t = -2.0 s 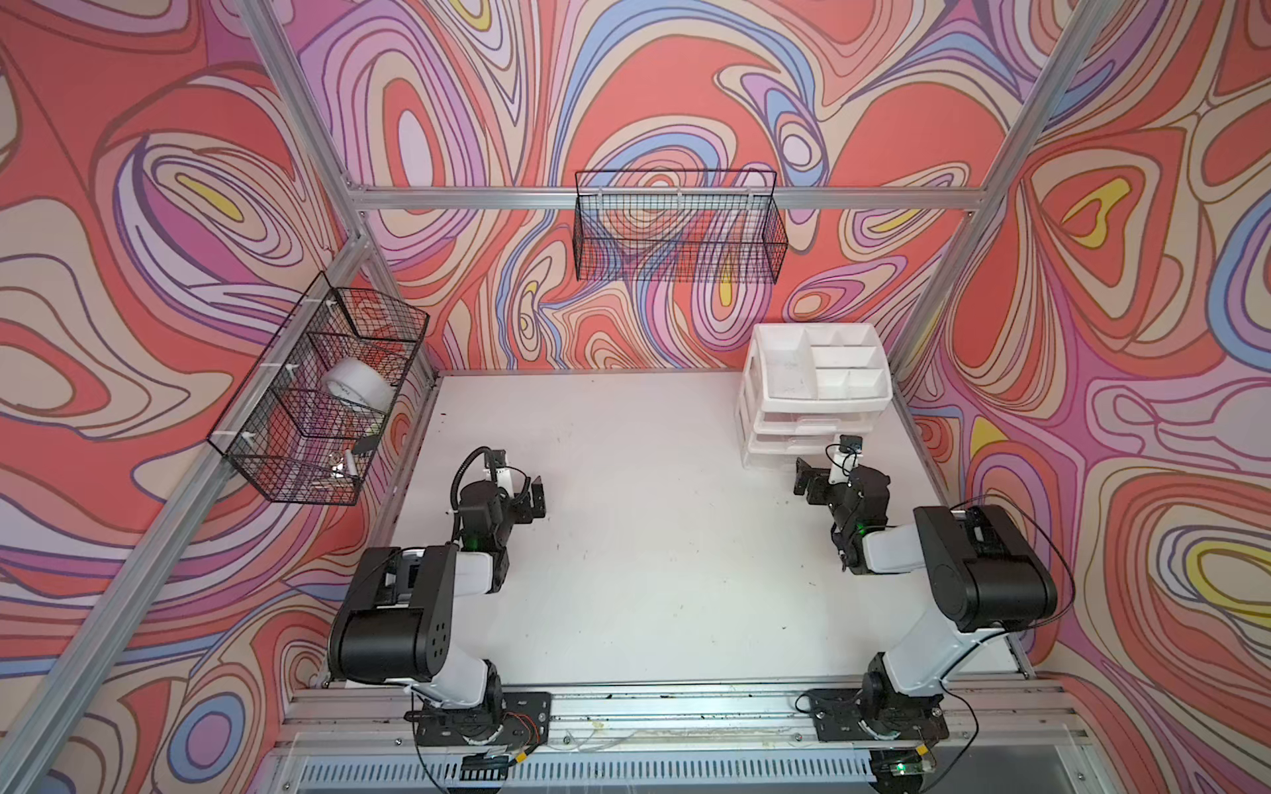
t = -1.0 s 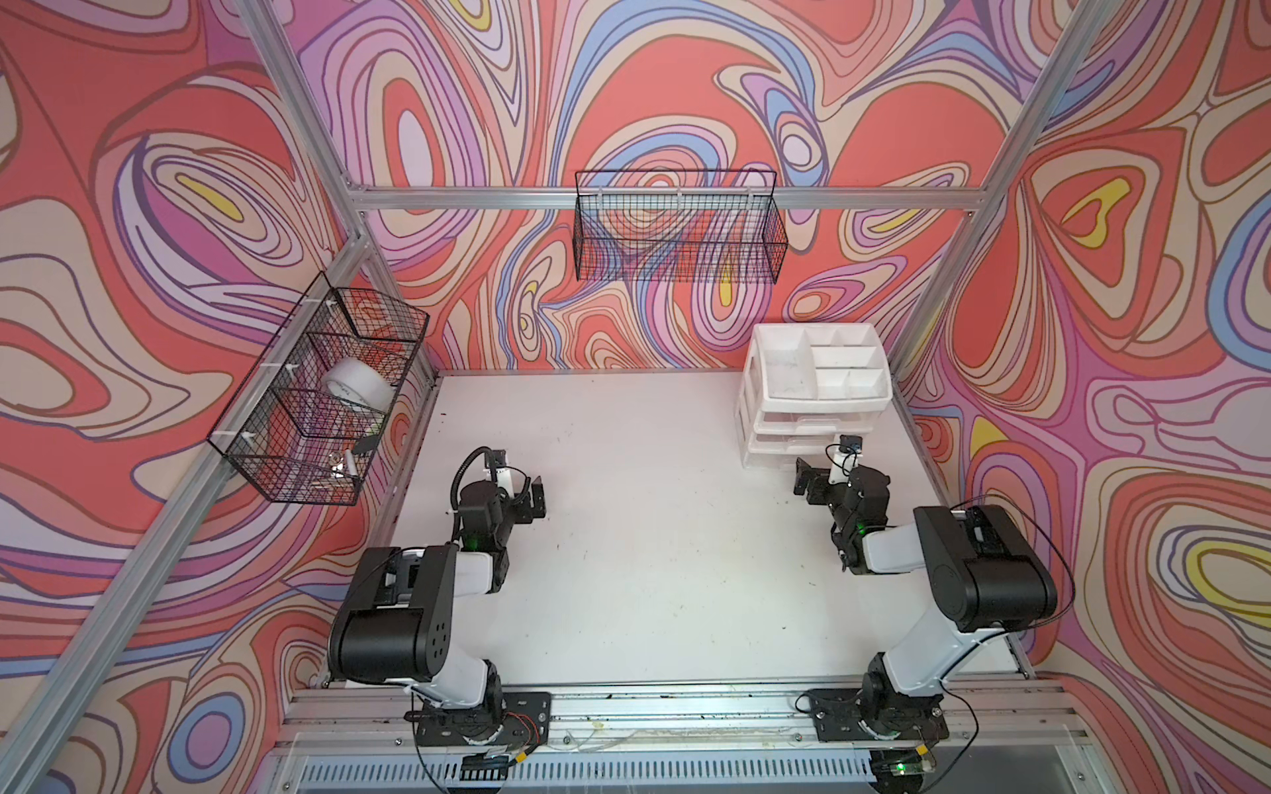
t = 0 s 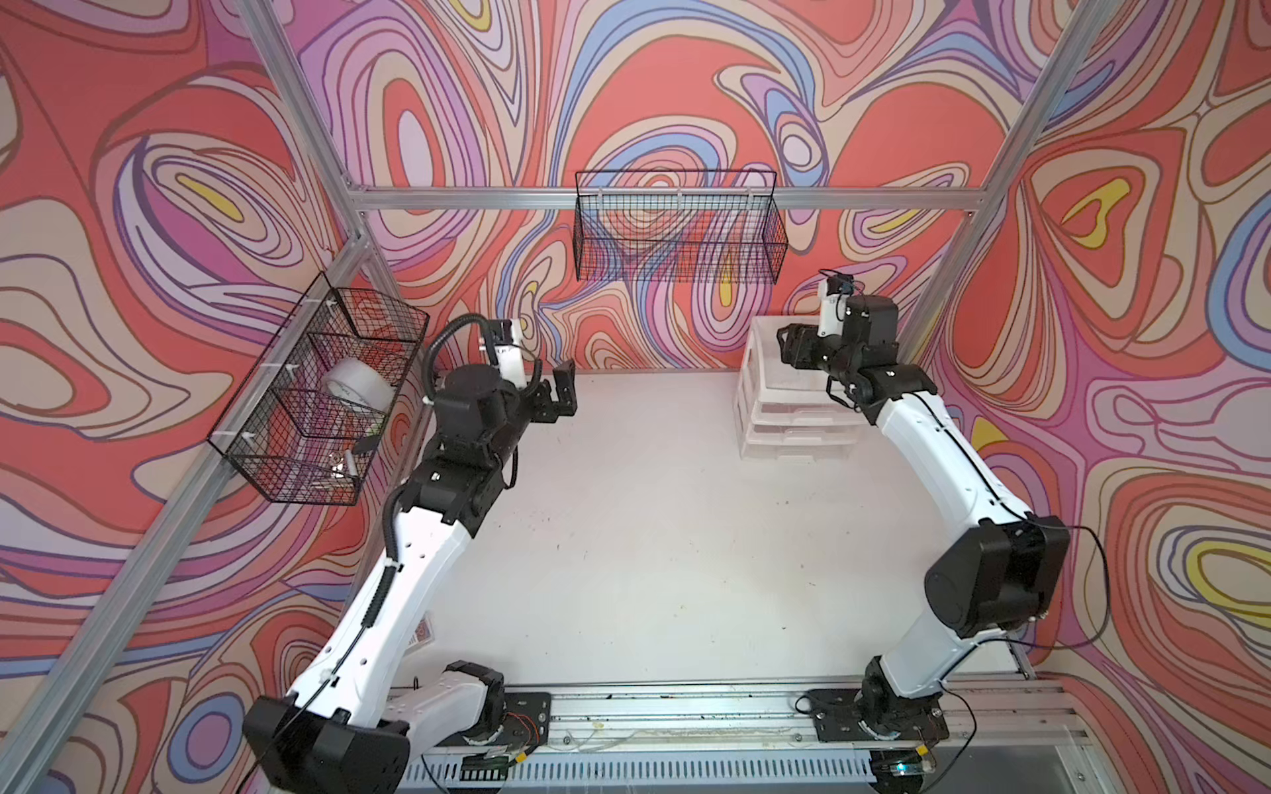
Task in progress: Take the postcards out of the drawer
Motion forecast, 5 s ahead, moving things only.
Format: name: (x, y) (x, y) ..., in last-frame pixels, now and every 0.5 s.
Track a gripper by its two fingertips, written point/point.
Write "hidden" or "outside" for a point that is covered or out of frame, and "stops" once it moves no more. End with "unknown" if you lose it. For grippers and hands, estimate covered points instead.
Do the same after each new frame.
white plastic drawer organizer: (808, 385) (808, 385) (782, 383) (691, 407) (628, 428) (615, 433) (613, 434) (612, 435) (606, 436) (594, 437) (581, 440)
clear plastic drawer: (808, 385) (808, 385) (784, 381) (693, 401) (629, 421) (615, 425) (613, 426) (612, 427) hidden hidden hidden
robot's left gripper: (515, 360)/(573, 361) (547, 387)/(600, 391) (542, 378)/(597, 381) (546, 389)/(599, 391) (539, 398)/(590, 398) (536, 394)/(580, 392) (550, 383)/(584, 383) (555, 380)/(576, 379) (564, 380)/(577, 380) (546, 388)/(556, 388) (540, 389)/(543, 389)
robot's right gripper: (778, 333)/(810, 335) (743, 368)/(759, 369) (730, 380)/(736, 379) (657, 424)/(662, 421) (607, 464)/(609, 459) (602, 470)/(605, 462) (598, 480)/(606, 464) (646, 441)/(662, 430) (674, 455)/(691, 452) (669, 444)/(686, 447) (648, 438)/(660, 446)

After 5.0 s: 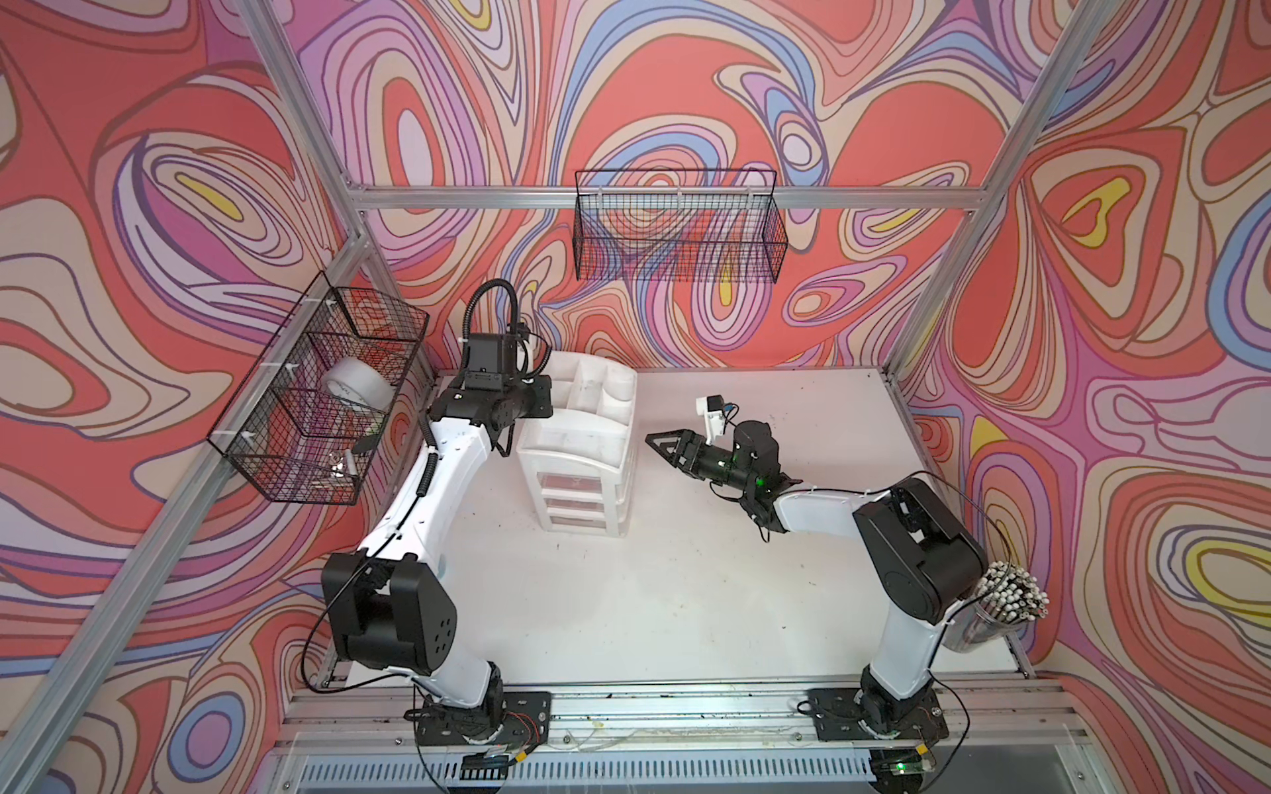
robot's right gripper: (647, 438)/(659, 447) (641, 425)/(648, 435) (630, 425)/(636, 436) (626, 426)/(628, 438) (628, 425)/(626, 439) (628, 424)/(626, 439) (629, 427)/(626, 440) (644, 428)/(641, 439) stops

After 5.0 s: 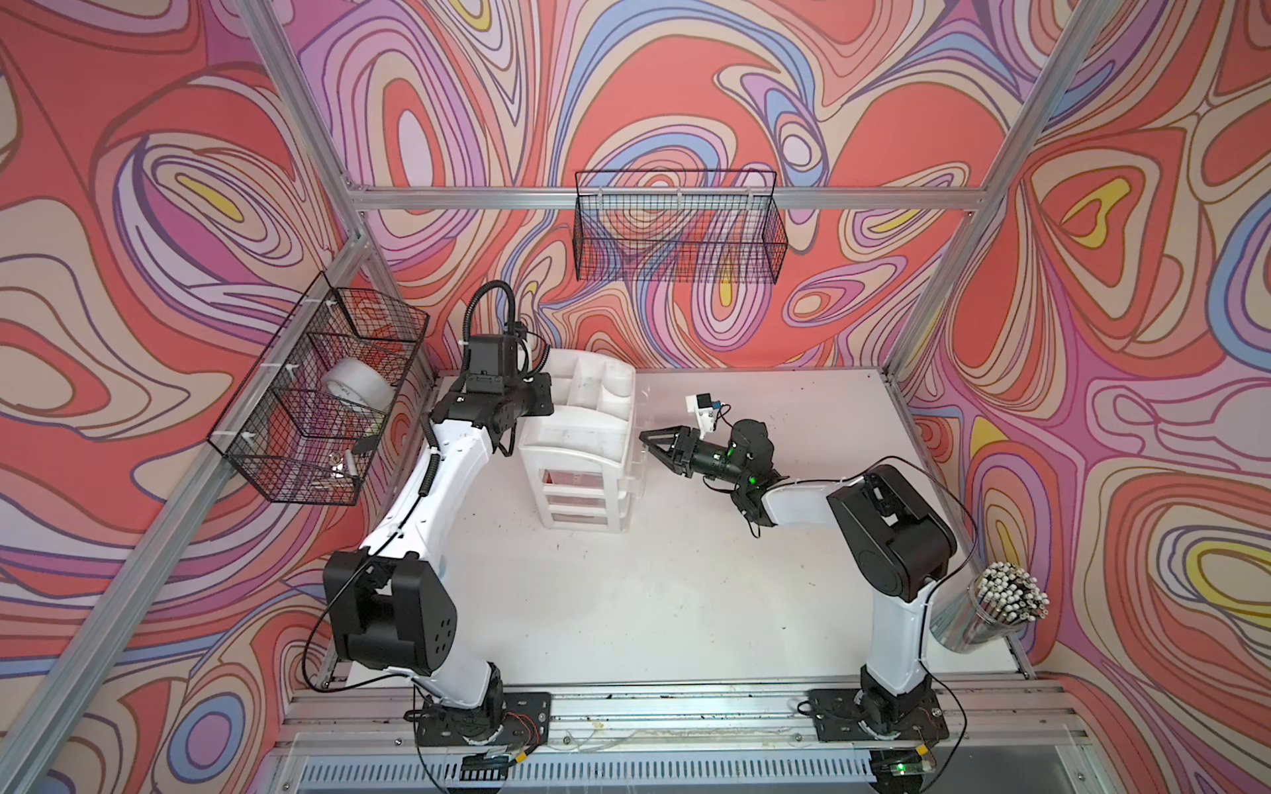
clear plastic drawer: (596, 431) (601, 431) (613, 431) (628, 431) (636, 431) stops
robot's right gripper: (641, 436)/(644, 443) (644, 436)/(647, 443) (657, 436)/(660, 444) (677, 439)/(681, 446) (682, 440)/(686, 447) (684, 441)/(687, 448) (684, 437)/(689, 444) (688, 431)/(696, 439) (697, 407)/(710, 414) (659, 392)/(674, 395) (644, 411)/(658, 413)

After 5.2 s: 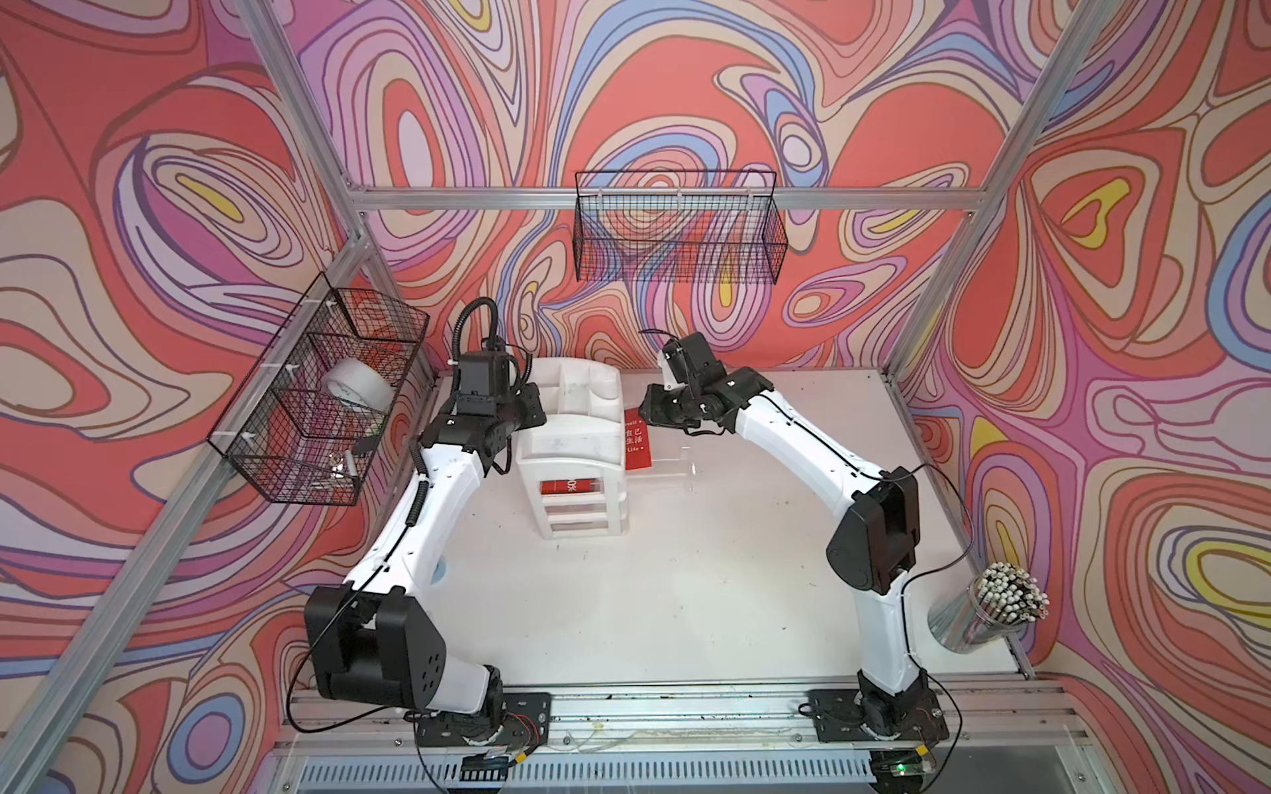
red postcard with white lettering: (628, 439) (627, 439) (626, 440) (625, 440) (622, 440) (619, 439) (622, 433) (642, 414) (671, 390) (685, 394) (680, 425)
robot's left gripper: (527, 397)/(531, 396) (527, 398)/(531, 397) (527, 398)/(531, 397) (527, 398)/(531, 397) (527, 398)/(531, 397) (528, 398)/(531, 397) (526, 399)/(533, 397) (521, 381)/(536, 378) (526, 368)/(544, 366) (586, 378)/(606, 384) (619, 391)/(634, 403)
robot's right gripper: (640, 412)/(654, 414) (636, 423)/(651, 425) (633, 425)/(649, 426) (627, 425)/(640, 427) (623, 421)/(635, 422) (621, 426)/(628, 427) (627, 427)/(628, 427) (650, 399)/(650, 399) (683, 368)/(683, 368) (686, 384)/(686, 383) (681, 416)/(681, 416)

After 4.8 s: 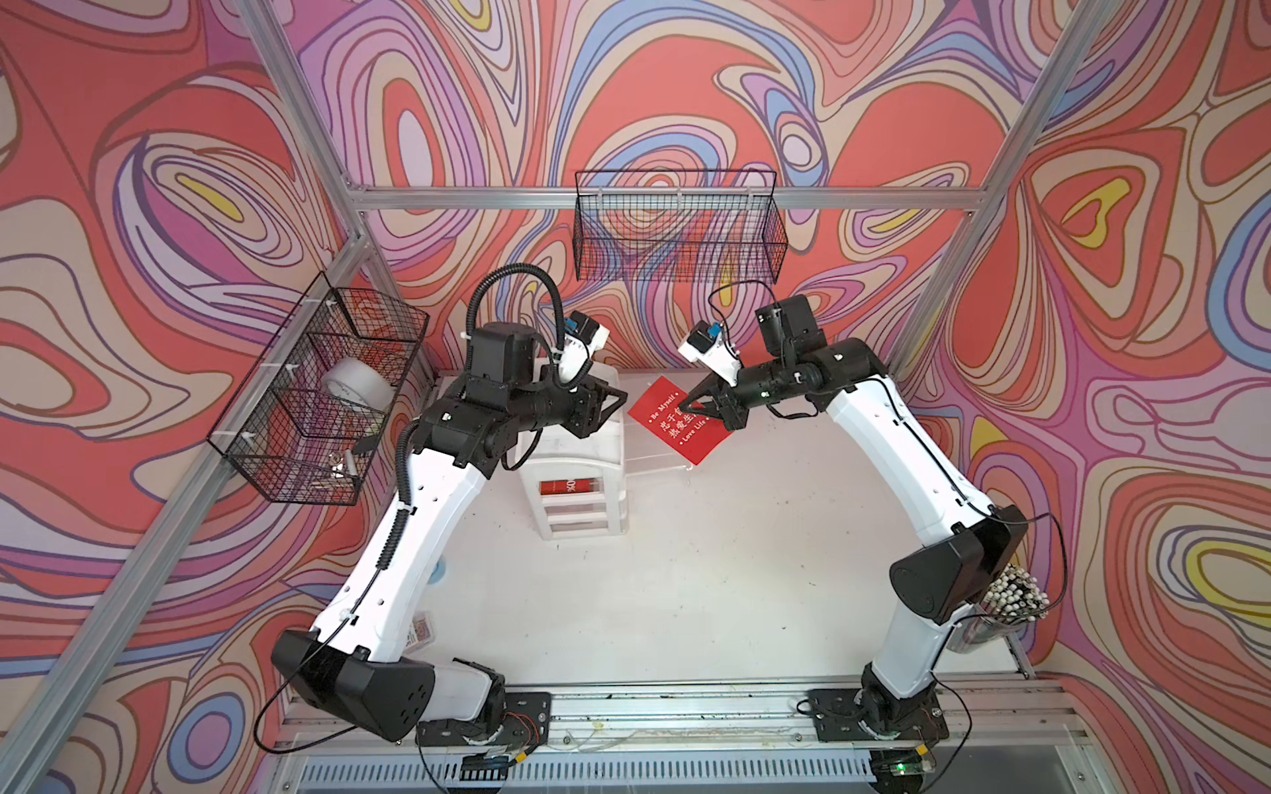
red postcard with white lettering: (681, 421) (677, 433) (678, 432) (676, 430) (668, 422) (654, 397) (668, 366) (678, 345) (681, 342) (697, 335) (712, 362)
robot's left gripper: (611, 387)/(627, 397) (629, 397)/(644, 410) (644, 411)/(655, 423) (652, 423)/(653, 424) (649, 422)/(649, 422) (636, 397)/(636, 397) (647, 364)/(647, 364) (655, 349)/(655, 349) (653, 348)/(653, 348) (633, 357)/(647, 358) (567, 369)/(582, 367)
robot's right gripper: (682, 408)/(682, 407) (679, 420)/(680, 420) (676, 420)/(676, 420) (675, 419)/(675, 419) (671, 412)/(672, 404) (703, 366)/(712, 360) (699, 359)/(707, 357) (695, 354)/(698, 352) (697, 353)/(697, 352) (713, 346)/(713, 346) (768, 343)/(768, 343)

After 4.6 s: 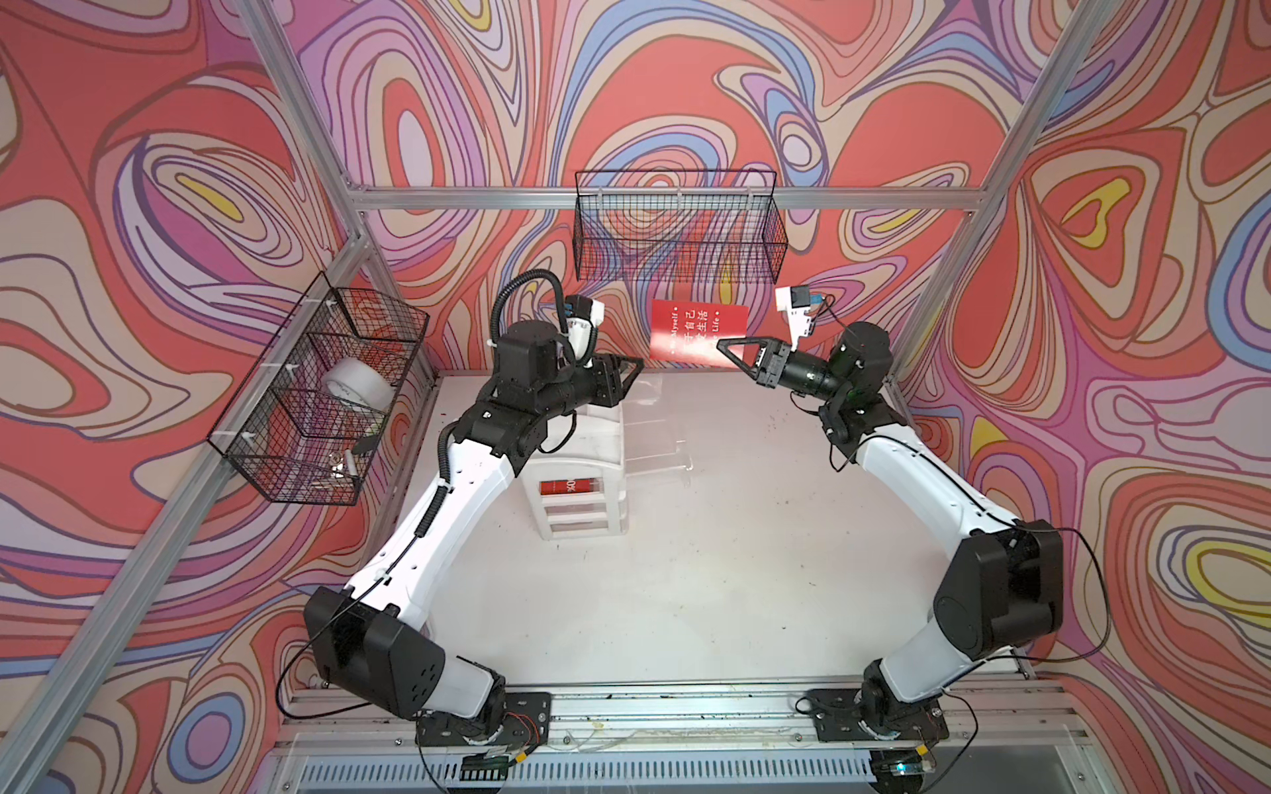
red postcard with white lettering: (699, 333) (713, 366) (728, 398) (724, 414) (717, 424) stops
robot's left gripper: (629, 361)/(643, 362) (561, 370)/(577, 368) (536, 390)/(552, 386) (539, 392)/(555, 388) (537, 393)/(554, 389) (532, 393)/(548, 389) (531, 393)/(547, 389) (530, 397)/(547, 392) stops
robot's right gripper: (719, 343)/(719, 343) (764, 351)/(764, 351) (747, 406)/(747, 406) (735, 420)/(735, 421) (728, 425)/(731, 430) (729, 424)/(739, 434) (731, 425)/(744, 436) (732, 424)/(748, 435) stops

